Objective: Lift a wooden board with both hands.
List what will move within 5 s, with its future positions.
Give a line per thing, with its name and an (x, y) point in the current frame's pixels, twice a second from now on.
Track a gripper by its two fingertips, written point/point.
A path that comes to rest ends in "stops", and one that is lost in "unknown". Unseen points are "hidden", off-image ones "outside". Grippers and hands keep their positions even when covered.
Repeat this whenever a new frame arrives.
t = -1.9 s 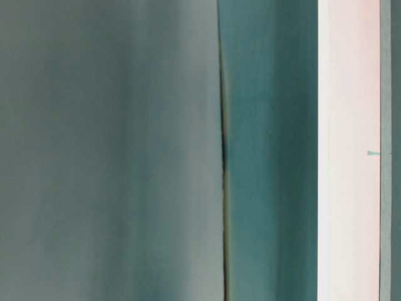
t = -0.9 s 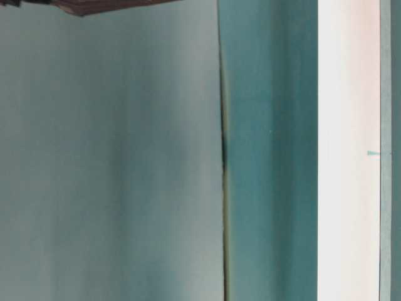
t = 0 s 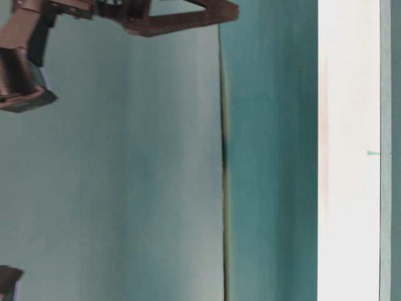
white wooden board: (349, 150) (349, 150) (349, 150) (349, 151) (350, 151) (330, 152) (252, 150) (172, 149) (81, 148) (23, 147) hidden
right gripper: (238, 13)/(237, 9) (295, 14)/(294, 9) (343, 6)/(354, 0) (360, 4)/(370, 0) (362, 2)/(370, 0) (343, 1)/(350, 0) outside outside outside outside outside

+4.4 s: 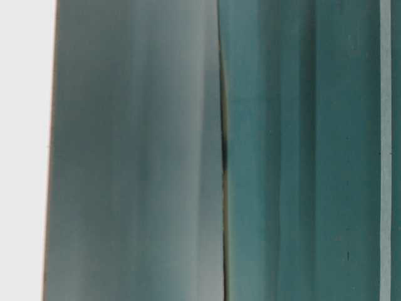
white wooden board: (23, 147) hidden hidden hidden hidden hidden (206, 157) (245, 159) (294, 159) (324, 156) (337, 153)
right gripper: outside outside outside outside outside outside (217, 11)/(220, 6) (258, 21)/(261, 16) (311, 20)/(315, 16) (342, 12)/(346, 8) (355, 6)/(360, 2)

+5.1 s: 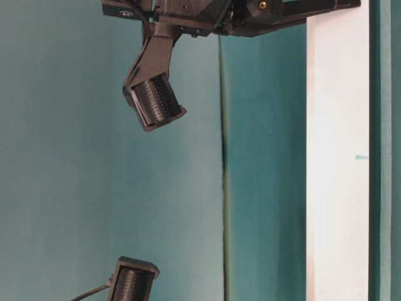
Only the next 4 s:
white wooden board: (338, 153) (347, 150) (350, 151) stops
right gripper: (356, 6)/(361, 1) (363, 3)/(368, 0) (366, 2)/(372, 0) (367, 2)/(372, 0) outside (273, 20)/(307, 2) (163, 23)/(174, 2) outside outside

